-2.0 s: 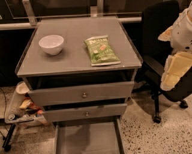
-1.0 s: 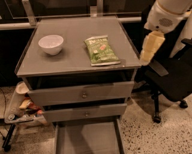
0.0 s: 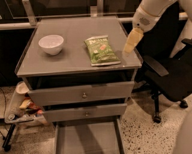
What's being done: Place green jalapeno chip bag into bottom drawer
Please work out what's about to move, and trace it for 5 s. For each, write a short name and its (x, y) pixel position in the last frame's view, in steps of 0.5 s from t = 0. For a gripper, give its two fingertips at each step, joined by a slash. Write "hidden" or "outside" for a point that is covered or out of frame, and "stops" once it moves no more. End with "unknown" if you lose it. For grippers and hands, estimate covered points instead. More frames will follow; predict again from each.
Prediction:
robot gripper: (125, 55)/(124, 51) (117, 54)/(116, 50) (110, 53)/(108, 49) (102, 53)/(101, 49) (95, 56)/(97, 50) (94, 55)/(95, 49) (93, 56)/(94, 50) (93, 58)/(94, 52) (94, 58)/(95, 53) (95, 57)/(96, 54) (95, 55)/(96, 54)

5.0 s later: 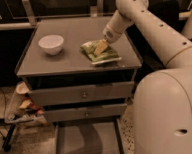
green jalapeno chip bag: (100, 52) (100, 53) (105, 59) (112, 69) (119, 78) (122, 82) (124, 91) (121, 106) (117, 122) (113, 122) (108, 123)
robot gripper: (95, 55)/(96, 54) (95, 55)/(95, 54) (99, 61)/(100, 60) (106, 70)/(106, 69) (112, 79)/(113, 78) (115, 83)/(115, 81) (117, 92)/(118, 90) (114, 107)/(114, 105) (111, 122)/(111, 121) (107, 122)/(107, 121) (103, 123)/(103, 121)

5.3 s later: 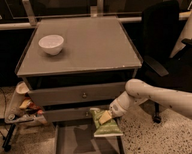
green jalapeno chip bag: (105, 123) (104, 125) (103, 129) (101, 132) (100, 133) (97, 138) (94, 141) (92, 142) (89, 140) (87, 139) (86, 139)
robot gripper: (100, 123)/(100, 121) (100, 125)/(100, 123) (98, 128)/(99, 126) (97, 131)/(97, 129) (97, 131)/(97, 130) (94, 136)/(94, 134) (91, 139)/(91, 137) (89, 140)/(89, 139) (86, 138)/(86, 137) (84, 137)/(84, 135) (84, 136)/(84, 135)

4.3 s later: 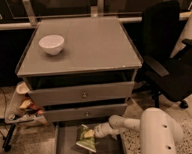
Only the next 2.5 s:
green jalapeno chip bag: (87, 139) (86, 139) (86, 138) (86, 138) (88, 140) (91, 141)
robot gripper: (84, 137)/(84, 135) (84, 136)/(84, 135) (83, 136)/(84, 135) (83, 136)/(84, 135) (81, 135)/(84, 134) (79, 134)/(85, 132)

